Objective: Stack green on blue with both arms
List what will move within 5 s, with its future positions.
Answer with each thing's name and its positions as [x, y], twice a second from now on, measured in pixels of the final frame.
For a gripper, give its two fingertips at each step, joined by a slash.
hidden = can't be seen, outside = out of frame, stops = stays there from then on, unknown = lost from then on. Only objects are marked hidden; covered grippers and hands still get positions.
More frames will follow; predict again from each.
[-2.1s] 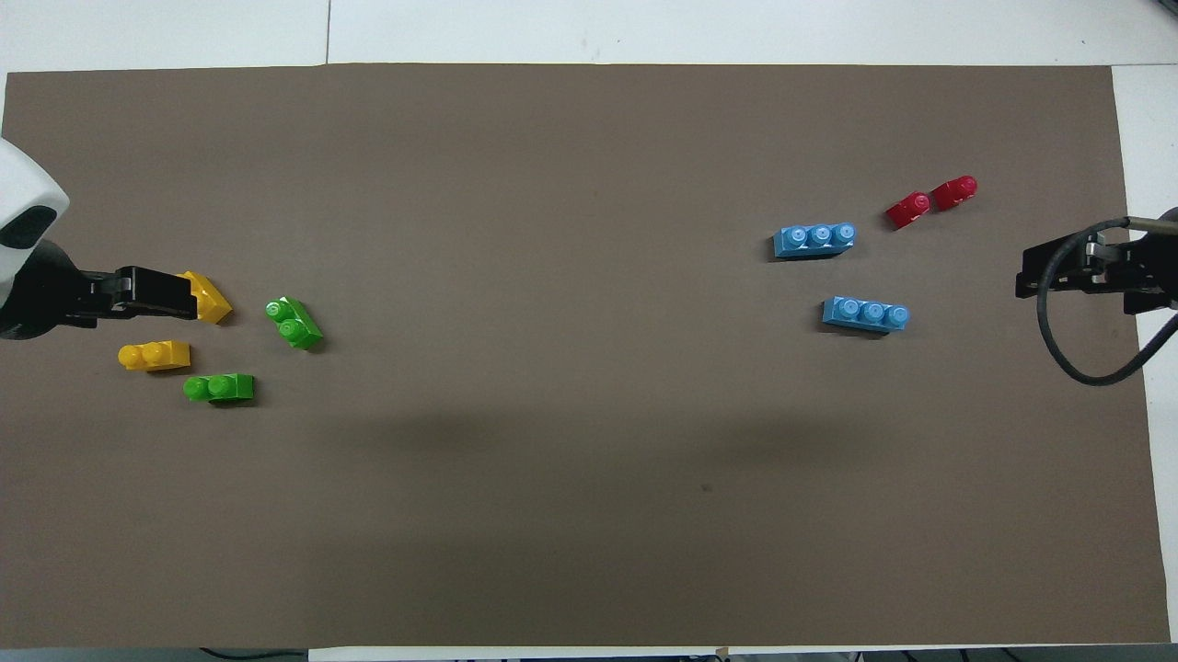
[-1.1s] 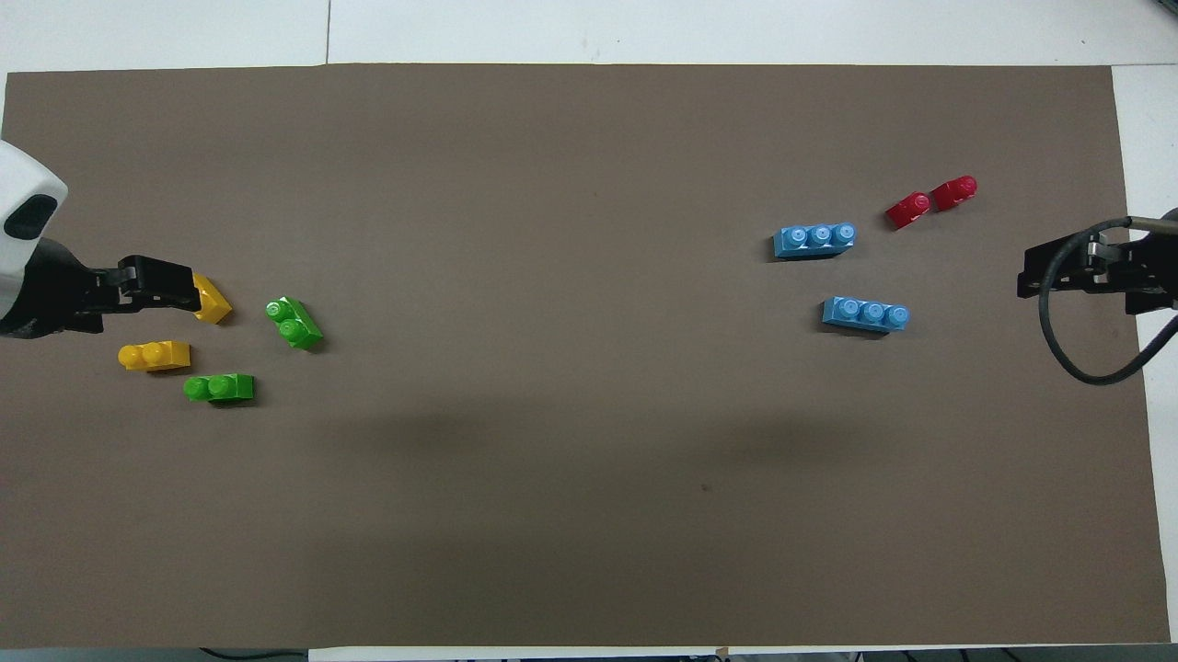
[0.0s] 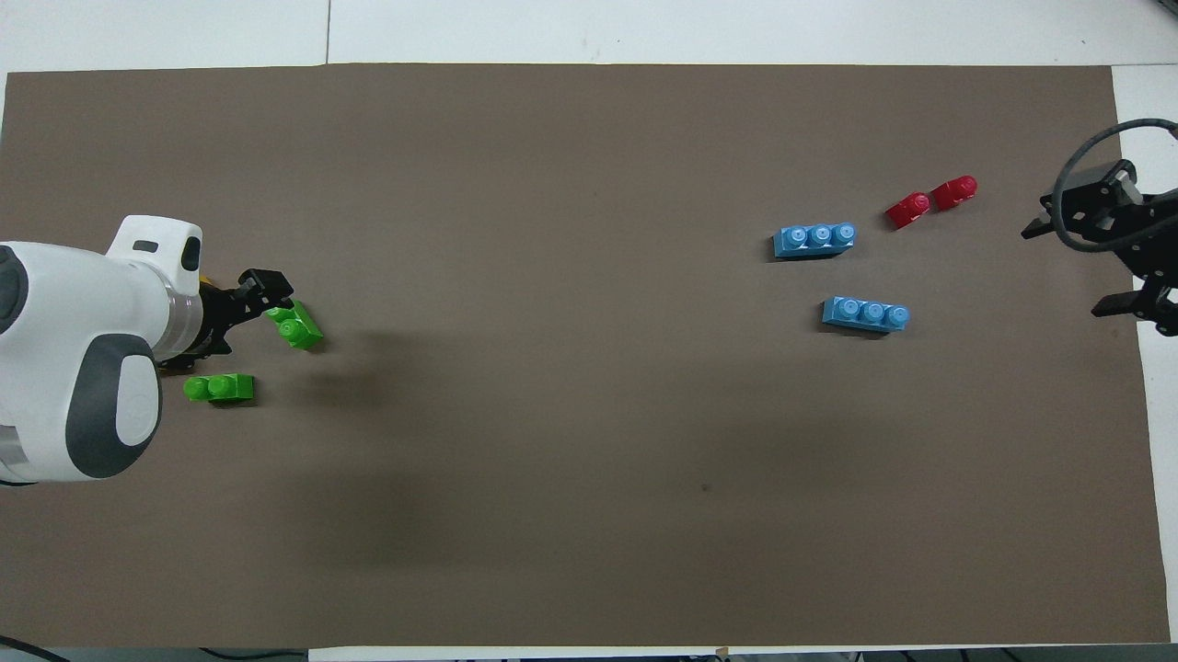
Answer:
green toy brick: [293, 324] [293, 324] [293, 324] [293, 324] [293, 324] [297, 322] [298, 321] [296, 282] [360, 276] [405, 277] [423, 284]
blue toy brick: [814, 241] [814, 241] [814, 241] [814, 241] [814, 241] [814, 241] [814, 241] [814, 241] [814, 241] [811, 231] [782, 213]
robot's left gripper: [288, 293]/[232, 335] [298, 286]/[246, 327] [301, 289]/[254, 334] [302, 280]/[259, 327] [302, 280]/[264, 321] [294, 294]/[277, 310] [293, 292]/[275, 308] [284, 254]/[270, 277] [344, 255]/[339, 283] [384, 259]/[383, 288] [398, 268]/[398, 297]
robot's right gripper: [1058, 299]/[1011, 217] [962, 248]/[949, 166] [903, 230]/[891, 156] [881, 250]/[868, 183] [851, 241]/[843, 177] [836, 246]/[828, 185] [838, 256]/[828, 194] [833, 259]/[827, 198] [828, 256]/[826, 202] [822, 237]/[821, 215] [809, 218]/[808, 194]

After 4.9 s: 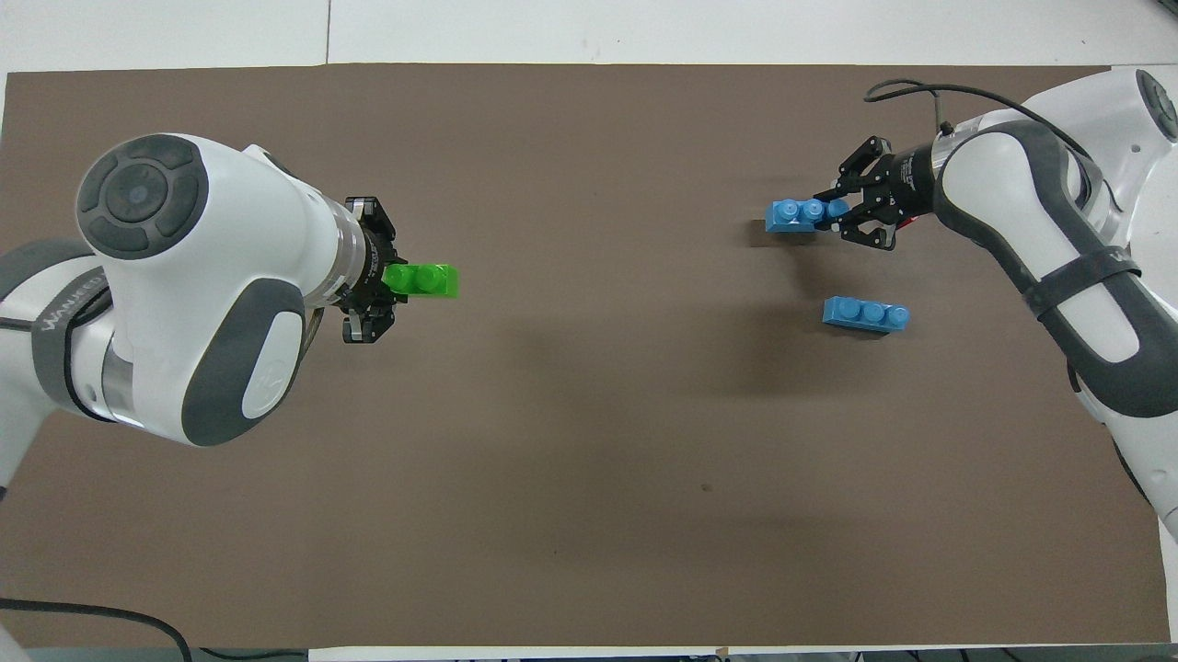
green toy brick: [420, 279] [433, 298] [440, 305] [450, 300] [460, 295] [467, 282] [493, 267] [513, 278] [525, 285] stops
blue toy brick: [806, 215] [696, 207] [549, 245] [539, 267] [535, 288] [534, 292] stops
robot's left gripper: [395, 264]/[395, 293] [407, 282]/[406, 311] [414, 289]/[413, 318] [419, 288]/[419, 318] [433, 281]/[434, 309] [442, 269]/[443, 296] [467, 251]/[468, 276] [489, 263]/[489, 288] [499, 269]/[497, 293] stops
robot's right gripper: [818, 225]/[818, 201] [719, 214]/[718, 188] [556, 259]/[558, 234] [538, 283]/[541, 259] [541, 301]/[544, 278] [545, 304]/[548, 281] stops

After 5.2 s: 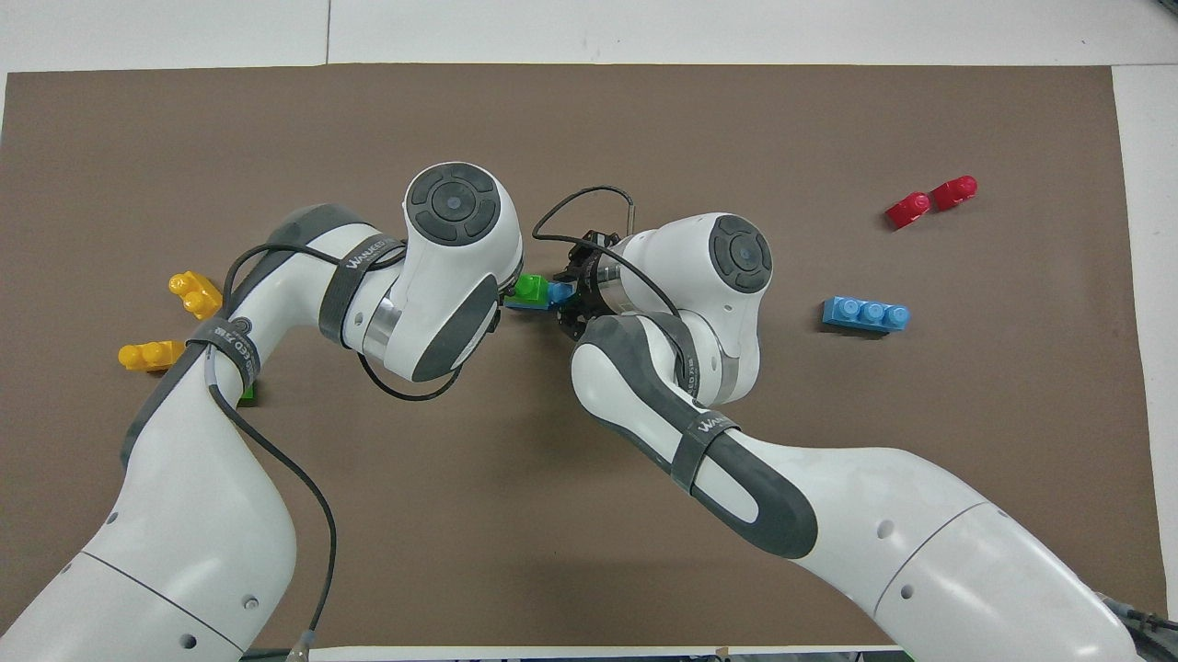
robot's left gripper: [496, 274]/[493, 297] [499, 276]/[496, 300] [503, 259]/[496, 312] [491, 232]/[482, 301] [412, 204]/[380, 272] [311, 202]/[249, 256] [240, 219]/[157, 248] [200, 273]/[105, 288] [194, 322]/[97, 331] [202, 326]/[107, 336] [199, 323]/[108, 337]
robot's right gripper: [555, 307]/[559, 279] [557, 323]/[566, 261] [559, 322]/[569, 259] [571, 310]/[581, 247] [626, 273]/[640, 204] [760, 247]/[755, 167] [939, 263]/[895, 187] [1082, 261]/[992, 234] [1089, 260]/[988, 262] [1099, 269]/[996, 274] [1102, 271]/[998, 278]

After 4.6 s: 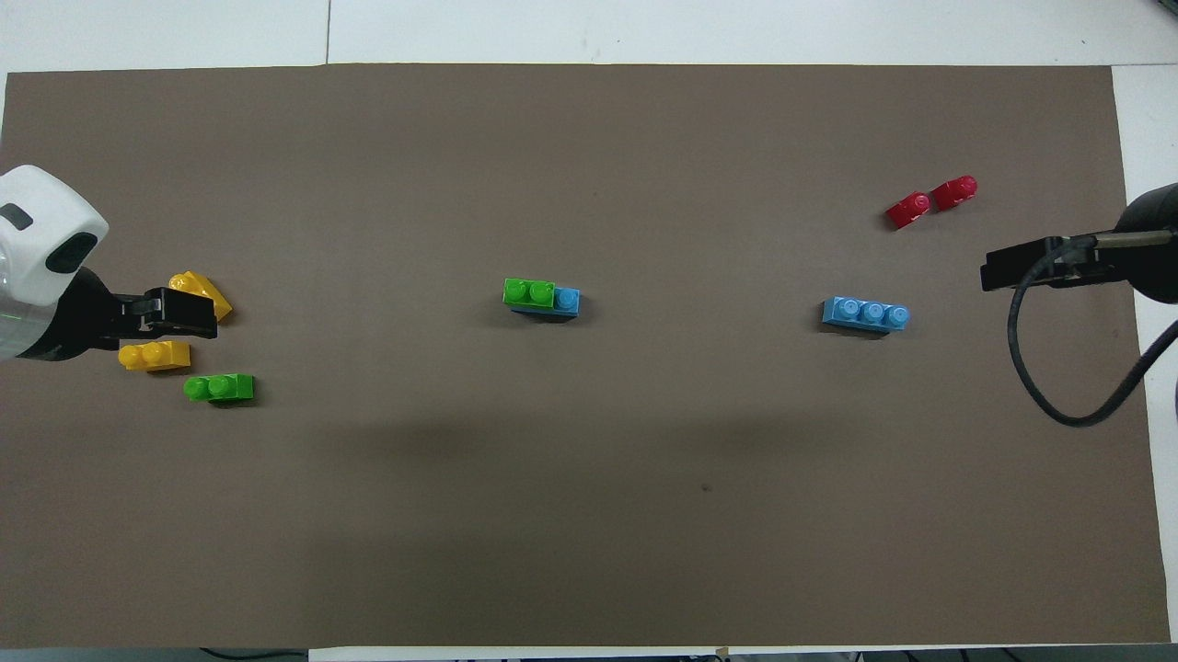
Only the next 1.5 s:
robot's right gripper: [1094, 271]/[990, 277] [1102, 270]/[997, 277] [1104, 273]/[1000, 280] [1122, 273]/[1016, 279]

